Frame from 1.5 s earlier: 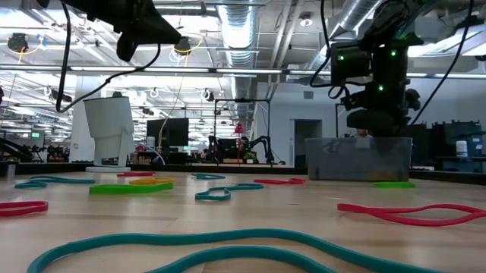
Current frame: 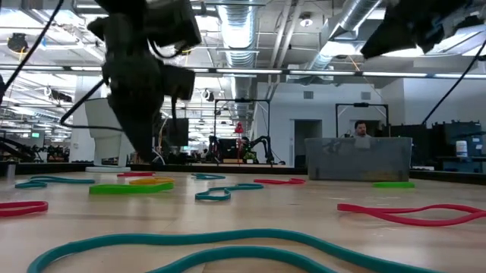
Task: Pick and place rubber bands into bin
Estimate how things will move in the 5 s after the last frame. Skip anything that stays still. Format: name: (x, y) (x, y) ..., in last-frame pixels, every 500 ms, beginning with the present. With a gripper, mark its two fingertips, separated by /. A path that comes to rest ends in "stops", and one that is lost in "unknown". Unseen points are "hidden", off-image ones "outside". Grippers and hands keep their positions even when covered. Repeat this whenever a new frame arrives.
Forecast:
yellow rubber band: (152, 180) (155, 176) (159, 172) (213, 144) (240, 80) (262, 83) (264, 89) (262, 91) (273, 95) (289, 101) (352, 119)
robot's left gripper: (148, 163)/(148, 162) (148, 179)/(149, 179) (145, 192)/(145, 192) (231, 87)/(231, 87) outside (271, 18)/(271, 18) (274, 38)/(274, 38) (276, 37)/(276, 37) (275, 37)/(275, 37) (252, 56)/(254, 56) (217, 21)/(219, 20)
robot's right gripper: (362, 52)/(365, 55) (387, 25)/(387, 31) (391, 20)/(389, 28) (386, 17)/(385, 25) (348, 56)/(351, 60) (290, 32)/(290, 38) (271, 41)/(272, 51) (273, 44)/(272, 49) (271, 51)/(271, 52) (287, 61)/(287, 61) (349, 70)/(349, 70)

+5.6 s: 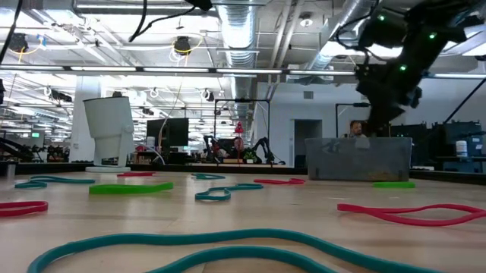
yellow rubber band: (372, 159) (376, 164) (380, 169) (381, 173) stops
robot's left gripper: (208, 12)/(210, 11) (215, 26)/(217, 26) (215, 26)/(217, 26) (209, 27)/(211, 26) (125, 27)/(126, 26) (143, 78)/(145, 75) (152, 141)/(155, 141) (155, 177)/(158, 177) (158, 159)/(161, 159) (150, 170)/(153, 171) (149, 177)/(152, 178)
robot's right gripper: (369, 132)/(369, 132) (390, 119)/(390, 119) (392, 132)/(394, 131) (378, 114)/(380, 114) (383, 63)/(382, 66) (364, 62)/(362, 66) (357, 64)/(357, 68) (360, 81)/(360, 84) (363, 90)/(362, 92) (366, 100)/(366, 103) (369, 110)/(369, 112)

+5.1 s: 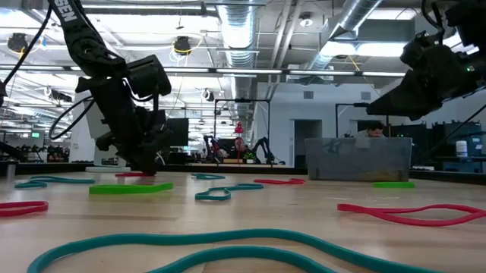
red rubber band: (134, 174) (194, 146) (264, 42) (309, 88) (323, 138) (328, 160) (328, 162) (330, 165) (328, 168) (327, 172) (327, 172)
robot's left gripper: (149, 177)/(152, 178) (209, 129)/(209, 129) (263, 24)/(263, 24) (309, 74)/(309, 74) (333, 135)/(333, 135) (324, 146)/(324, 146) (325, 143)/(325, 143) (328, 139)/(328, 139) (321, 145)/(322, 145) (316, 136)/(320, 137) (273, 42)/(275, 41)
robot's right gripper: (368, 108)/(368, 110) (364, 96)/(364, 99) (364, 96)/(363, 99) (361, 91)/(362, 93) (361, 92)/(362, 94) (364, 117)/(365, 120) (359, 122)/(360, 125) (357, 118)/(358, 120) (354, 110)/(355, 112) (354, 110)/(355, 112) (350, 84)/(351, 88)

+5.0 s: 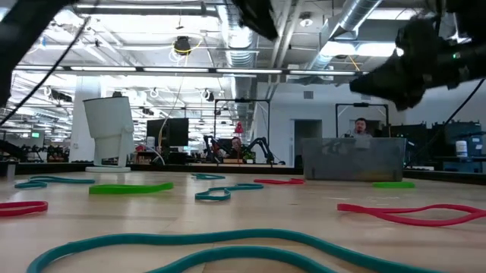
red rubber band: (279, 181) (279, 181) (279, 181) (279, 181) (279, 181) (279, 181) (279, 181) (281, 182) (302, 150) (309, 104) (315, 132)
robot's left gripper: (273, 42)/(275, 41) (221, 36)/(220, 33) (212, 100)/(215, 96) (265, 138)/(269, 136) (291, 177)/(297, 177) (286, 180)/(291, 180) (294, 176)/(300, 175) (294, 193)/(300, 193) (306, 122)/(306, 122) (316, 59)/(316, 59) (319, 109)/(319, 109)
robot's right gripper: (350, 84)/(351, 88) (347, 62)/(347, 66) (366, 52)/(365, 57) (353, 65)/(354, 69) (352, 68)/(353, 72) (351, 67)/(352, 71) (351, 67)/(352, 70) (351, 65)/(352, 69) (351, 65)/(352, 69) (351, 62)/(352, 65) (354, 46)/(354, 49)

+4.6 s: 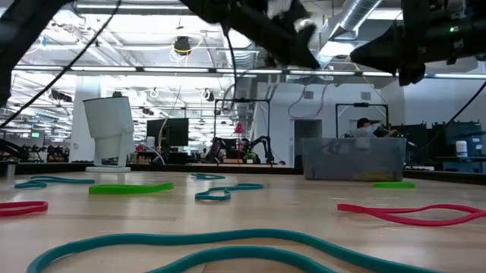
red rubber band: (309, 95) (316, 141) (313, 149) (319, 160) (323, 167) (323, 168) stops
robot's left gripper: (319, 69)/(319, 69) (315, 114)/(315, 114) (310, 125)/(310, 125) (319, 139)/(319, 139) (320, 141)/(321, 141) (318, 104)/(321, 104) (253, 39)/(254, 37) (179, 47)/(181, 44) (159, 65)/(156, 60) (159, 66)/(157, 62) (157, 70)/(156, 65)
robot's right gripper: (351, 55)/(352, 58) (354, 44)/(355, 48) (354, 44)/(355, 48) (354, 44)/(355, 47) (354, 44)/(355, 47) (356, 42)/(356, 45) (398, 15)/(396, 20) (423, 21)/(420, 26) (382, 57)/(380, 63) (352, 77)/(347, 82) (442, 113)/(433, 123)

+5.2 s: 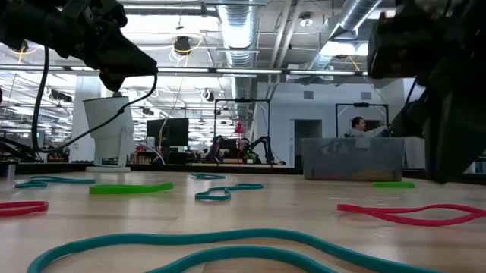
red rubber band: (419, 215) (419, 215) (419, 215) (416, 215) (382, 169) (351, 135) (334, 149) (327, 159) (327, 165) stops
robot's left gripper: (158, 70)/(156, 65) (156, 75)/(155, 70) (155, 78)/(154, 73) (155, 76)/(154, 71) (155, 77)/(154, 72) (155, 76)/(154, 71) (158, 78)/(157, 74) (158, 78)/(158, 74) (157, 79)/(157, 75) (162, 59)/(159, 54) (144, 112)/(135, 107)
robot's right gripper: (441, 169)/(433, 174) (454, 162)/(444, 169) (444, 185)/(435, 188) (473, 212)/(460, 215) (441, 201)/(440, 202) (359, 72)/(359, 72) (336, 106)/(336, 106) (322, 148)/(323, 148) (314, 131)/(317, 130) (302, 47)/(303, 49) (340, 45)/(341, 47)

